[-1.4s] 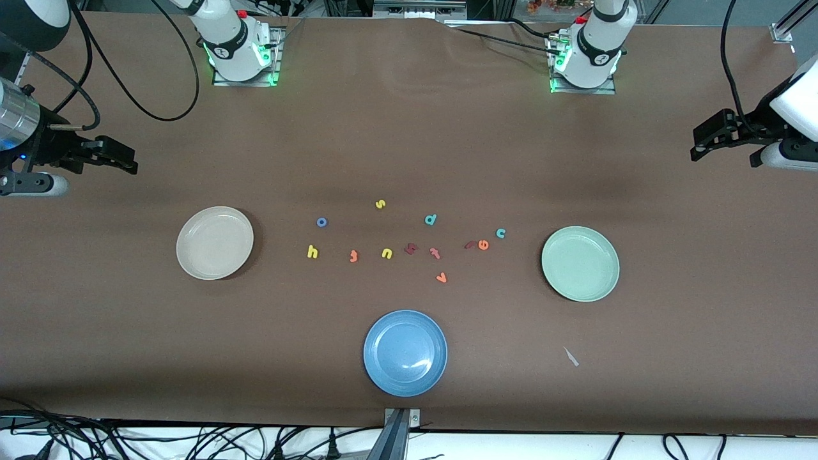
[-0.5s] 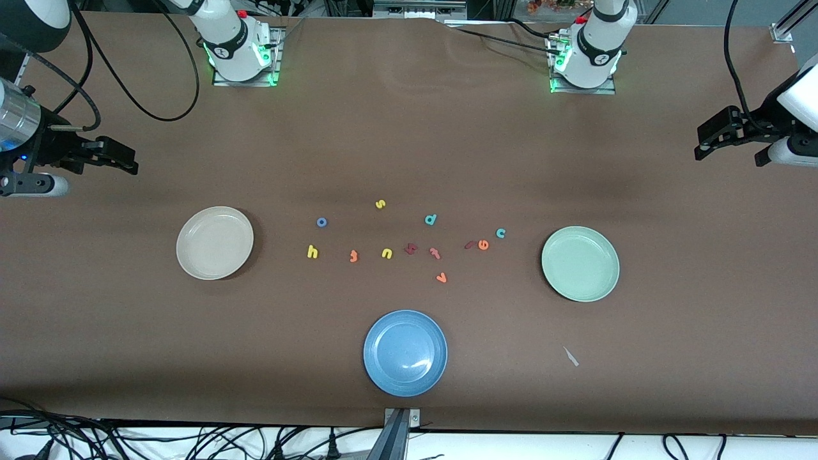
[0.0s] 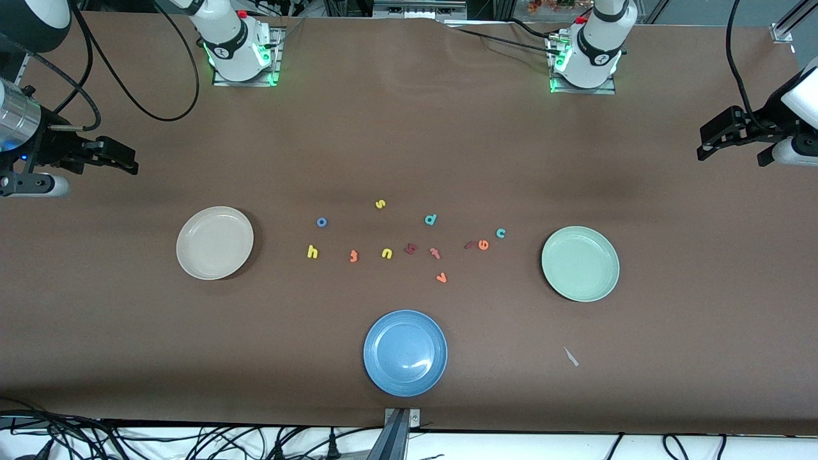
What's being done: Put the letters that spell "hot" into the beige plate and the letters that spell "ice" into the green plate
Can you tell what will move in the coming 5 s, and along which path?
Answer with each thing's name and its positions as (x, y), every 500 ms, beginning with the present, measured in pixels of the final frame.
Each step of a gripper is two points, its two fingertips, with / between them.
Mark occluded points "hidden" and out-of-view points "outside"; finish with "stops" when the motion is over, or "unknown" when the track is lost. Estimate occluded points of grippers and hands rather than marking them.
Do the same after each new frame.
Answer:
robot's left gripper: (699, 156)/(755, 162) (700, 156)/(756, 161) (698, 156)/(753, 161) (697, 156)/(752, 161) (696, 156)/(751, 161) (691, 155)/(747, 161) (691, 156)/(746, 161) (690, 157)/(744, 163) (689, 158)/(744, 164) (689, 158)/(743, 164) (669, 172)/(721, 178)

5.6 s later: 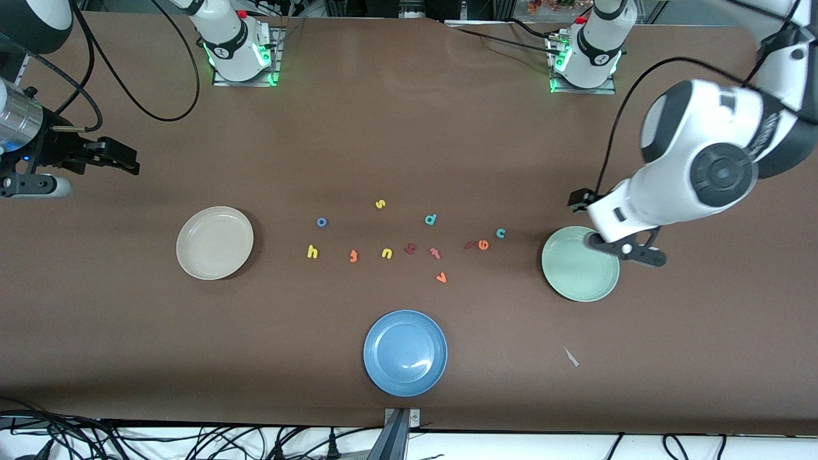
robot's left gripper: (576, 208)/(618, 221) (512, 241)/(550, 254) (496, 241)/(528, 262) (494, 236)/(511, 268) (483, 232)/(492, 263) (485, 238)/(488, 258) (484, 235)/(486, 254) (484, 238)/(486, 256) (481, 236)/(482, 253) (483, 241)/(484, 249) (519, 233)/(520, 242)
robot's right gripper: (87, 170)/(136, 171) (133, 185)/(179, 182) (190, 209)/(232, 209) (251, 225)/(289, 228) (283, 237)/(317, 240) (296, 245)/(328, 248) (298, 247)/(327, 250) (304, 252)/(323, 253) (306, 253)/(320, 254) stops

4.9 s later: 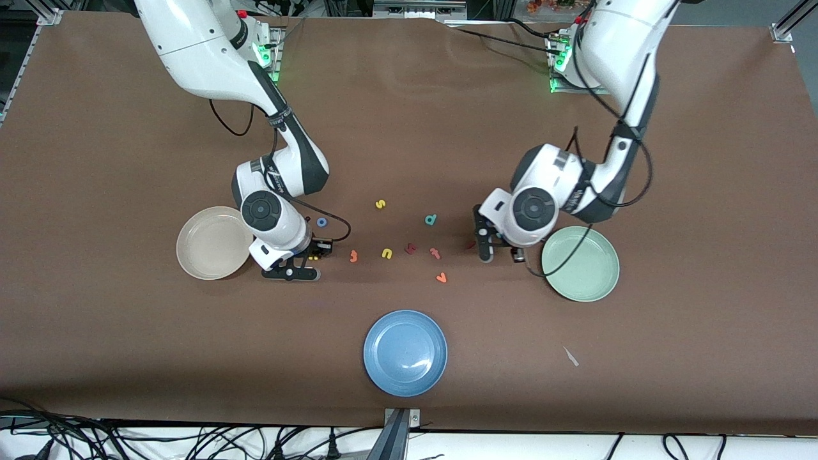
yellow letter h: (313, 253) (282, 249) (250, 246) (228, 243) hidden (230, 243) stops
robot's left gripper: (510, 234)/(511, 243) (566, 241)/(567, 250) (573, 248)/(574, 258) (571, 236)/(576, 268) (520, 214)/(540, 243) (489, 213)/(517, 232) (481, 223)/(510, 239) (487, 226)/(506, 237) (494, 229)/(503, 234) (499, 227)/(506, 230) (548, 233)/(555, 237)
robot's right gripper: (308, 255)/(318, 256) (280, 257)/(289, 257) (228, 247)/(238, 246) (212, 243)/(230, 239) (246, 235)/(279, 233) (282, 229)/(315, 231) (294, 227)/(326, 231) (305, 224)/(334, 228) stops

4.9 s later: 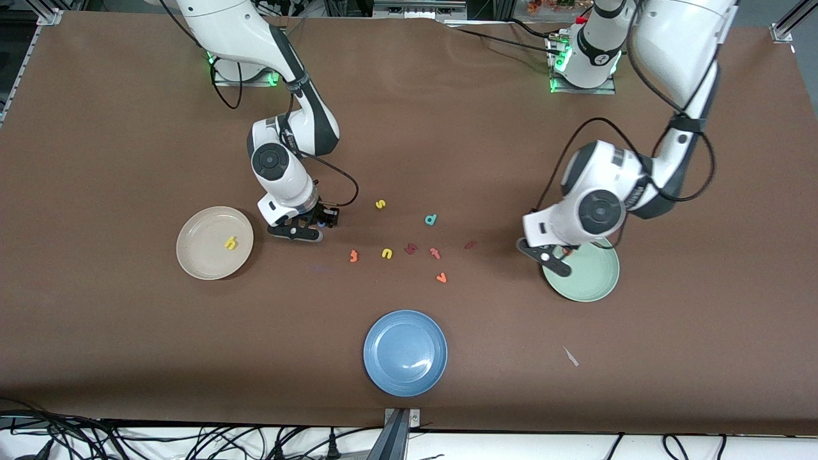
robot's left gripper: (539, 230)/(546, 234) (577, 248)/(584, 253) (573, 263)/(580, 268) (561, 262)/(583, 279) (527, 260)/(557, 283) (509, 254)/(538, 280) (483, 238)/(507, 265) (464, 229)/(482, 258) (463, 234)/(474, 251) (469, 243)/(472, 247) (479, 246)/(481, 248)
robot's right gripper: (311, 223)/(330, 226) (312, 223)/(328, 226) (313, 223)/(326, 225) (316, 223)/(325, 224) (316, 223)/(325, 224) (299, 227)/(309, 228) (241, 234)/(251, 233) (206, 241)/(229, 237) (257, 239)/(292, 238) (305, 247)/(339, 246) (332, 255)/(365, 255)

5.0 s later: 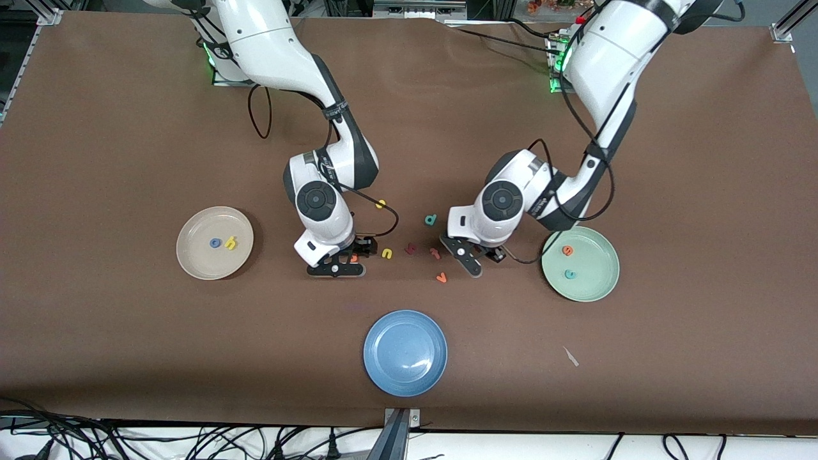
orange letter t: (353, 256) (353, 256) hidden hidden hidden hidden hidden hidden (222, 256) hidden hidden
robot's left gripper: (479, 246)/(481, 248) (529, 264)/(531, 266) (581, 270)/(584, 273) (578, 253)/(598, 273) (593, 237)/(626, 261) (605, 209)/(651, 228) (649, 179)/(703, 192) (660, 168)/(711, 178) (673, 160)/(723, 166) (657, 150)/(709, 154) (652, 144)/(702, 150)
robot's right gripper: (332, 255)/(365, 255) (338, 258)/(366, 257) (345, 261)/(358, 261) (349, 261)/(356, 261) (350, 261)/(356, 261) (341, 261)/(347, 261) (293, 259)/(301, 258) (236, 252)/(243, 251) (213, 250)/(233, 247) (237, 246)/(272, 245) (242, 248)/(278, 247)

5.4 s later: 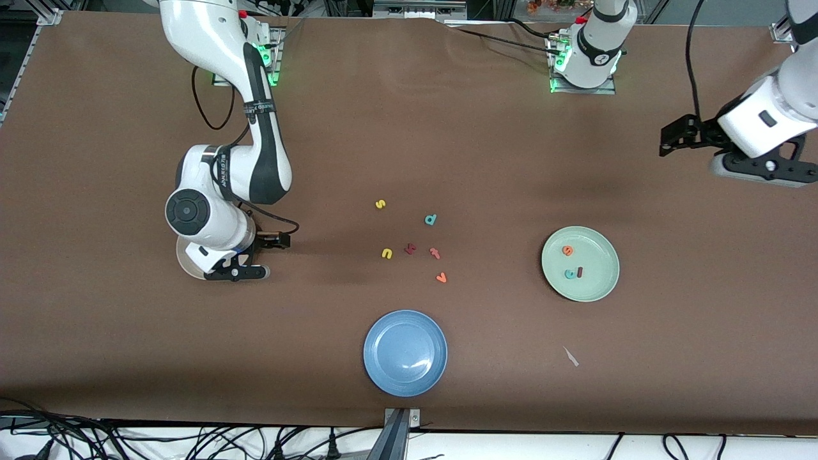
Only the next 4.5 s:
robot's left gripper: (663, 152)/(713, 160) (664, 156)/(714, 164) (666, 155)/(717, 163) (669, 151)/(720, 159) (679, 138)/(732, 146) (676, 128)/(730, 137) (684, 129)/(738, 137) stops
robot's right gripper: (245, 247)/(281, 246) (229, 250)/(264, 249) (188, 248)/(226, 245) (153, 216)/(195, 211) (118, 178)/(165, 173) (98, 152)/(147, 151) (93, 147)/(141, 147) (92, 147)/(140, 147) (88, 156)/(137, 156) (90, 158)/(139, 158)

